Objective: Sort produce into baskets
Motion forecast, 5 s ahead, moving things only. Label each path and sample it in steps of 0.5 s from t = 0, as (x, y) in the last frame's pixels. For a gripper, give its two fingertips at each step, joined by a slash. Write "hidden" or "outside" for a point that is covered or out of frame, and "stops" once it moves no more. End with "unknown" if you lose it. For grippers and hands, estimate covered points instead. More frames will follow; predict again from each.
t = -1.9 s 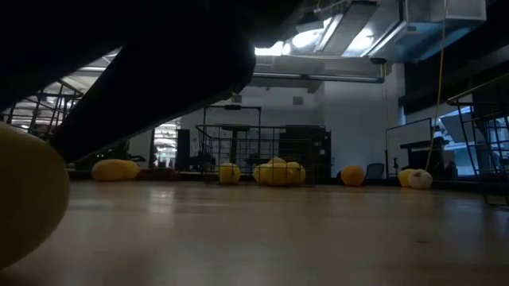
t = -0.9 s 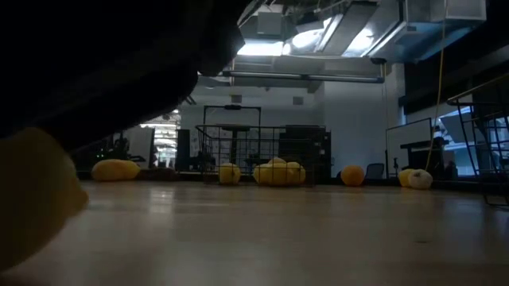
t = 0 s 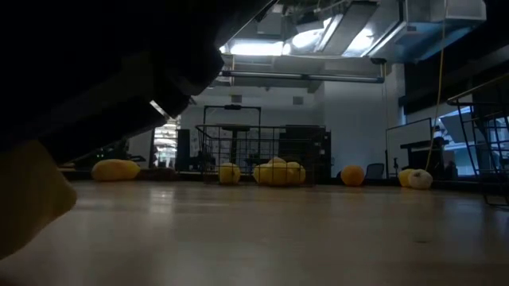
yellow lemon: (8, 197) (95, 133) (220, 70) (257, 79) (266, 93) (260, 113) (259, 137) (251, 151) (240, 168) (236, 172) (236, 172)
robot's left gripper: (81, 45)/(64, 32) (81, 45)/(65, 32) (82, 43)/(65, 30) (102, 26)/(90, 12) (126, 36)/(123, 33) (138, 60)/(139, 63) (147, 75)/(139, 73) (156, 72)/(150, 70) stops
robot's right gripper: outside (66, 130)/(120, 144) (208, 67)/(224, 75) (263, 95)/(270, 91) (265, 79)/(271, 77) (255, 119)/(262, 120) (252, 138)/(260, 138) (251, 138)/(261, 139) (262, 118)/(275, 119) (313, 110)/(323, 105) (339, 110)/(352, 104)

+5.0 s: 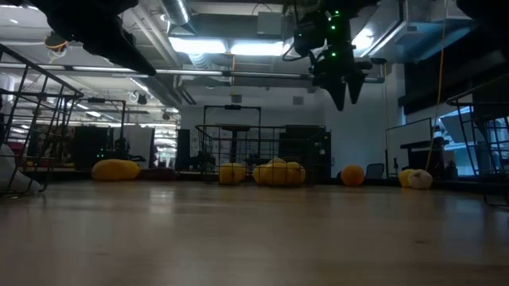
yellow lemon: (236, 172) (234, 172) (233, 172) (228, 172) (220, 172) (216, 172) stops
black wire basket: (258, 156) (256, 155) (255, 155) (251, 155) (243, 155) (238, 155) stops
robot's right gripper: (339, 110)/(352, 104) (356, 131)/(374, 126) (332, 153)/(354, 152) (340, 151)/(363, 149) (341, 152)/(363, 150) (336, 162)/(358, 161) (343, 176)/(365, 174) (343, 186)/(365, 182) (353, 184)/(356, 184) (341, 173)/(344, 173) (342, 158)/(348, 158)

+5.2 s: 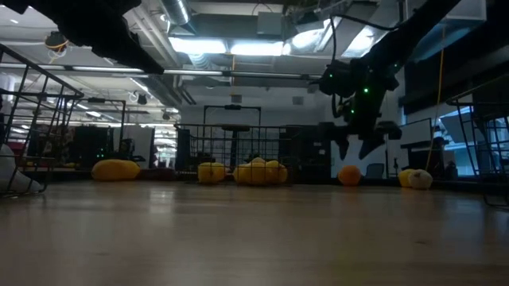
orange: (349, 176) (349, 176) (349, 176) (348, 173) (346, 170) (339, 146) (301, 96) (273, 59) (257, 74) (243, 102) (252, 126)
robot's left gripper: (163, 72)/(159, 69) (165, 70)/(161, 66) (165, 70)/(161, 66) (165, 70)/(161, 67) (165, 69)/(161, 67) (165, 70)/(161, 66) (167, 66)/(164, 63) (171, 59)/(168, 55) (174, 55)/(171, 50) (174, 57)/(171, 52) (174, 60)/(172, 56)
robot's right gripper: (341, 158)/(357, 158) (335, 163)/(363, 162) (338, 169)/(364, 167) (340, 179)/(361, 177) (344, 179)/(357, 177) (332, 153)/(345, 153) (296, 98)/(307, 104) (271, 65)/(279, 72) (242, 62)/(251, 67) (242, 102)/(252, 105) (258, 140)/(268, 141)

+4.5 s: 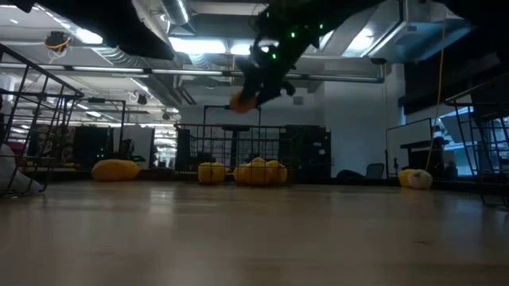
orange: (243, 102) (252, 126) (261, 149) (262, 154) (266, 156) stops
robot's left gripper: (174, 57)/(171, 52) (174, 60)/(172, 56) (175, 59)/(172, 55) (175, 60)/(172, 55) (174, 61)/(173, 56) (180, 82)/(184, 82) (151, 100)/(158, 99) (128, 104)/(138, 105) (109, 129)/(121, 135) (108, 145)/(122, 151) (108, 157)/(122, 164)
robot's right gripper: (242, 102)/(252, 105) (258, 140)/(268, 141) (261, 151)/(270, 151) (256, 151)/(272, 151) (246, 89)/(261, 92) (241, 72)/(251, 74) (248, 64)/(263, 73) (233, 34)/(249, 50) (222, 54)/(239, 66) (222, 56)/(239, 67) (223, 59)/(241, 69)

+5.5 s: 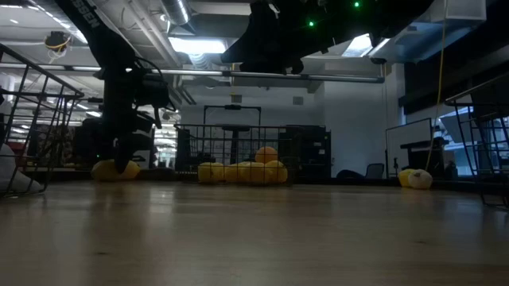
deep yellow lemon: (111, 170) (111, 170) (117, 157) (146, 119) (192, 95) (220, 103) (223, 140) (219, 145) (214, 154) (210, 163) (205, 172)
robot's left gripper: (107, 163)/(120, 172) (110, 167)/(119, 173) (113, 154)/(122, 159) (142, 116)/(152, 115) (189, 95)/(197, 90) (215, 103)/(223, 98) (220, 138)/(229, 135) (213, 141)/(224, 141) (211, 127)/(223, 126) (173, 91)/(185, 92) (152, 101)/(163, 107)

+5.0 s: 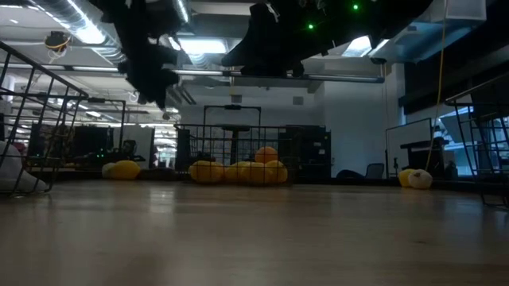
yellow lemon: (125, 170) (125, 170) (125, 170) (125, 170) (125, 170) (125, 170) (125, 170) (125, 170) (133, 155) (155, 119) (201, 107)
black wire basket: (36, 125) (36, 125) (36, 125) (40, 125) (40, 125) (45, 125) (52, 126) stops
robot's left gripper: (152, 101)/(163, 107) (132, 132)/(142, 139) (126, 148)/(134, 155) (124, 150)/(133, 158) (119, 151)/(128, 158) (121, 152)/(130, 161) (125, 159)/(134, 169) (124, 165)/(131, 175) (130, 158)/(135, 165) (154, 117)/(161, 120) (202, 100)/(208, 96)
robot's right gripper: (224, 63)/(241, 73) (224, 64)/(242, 73) (225, 68)/(242, 77) stops

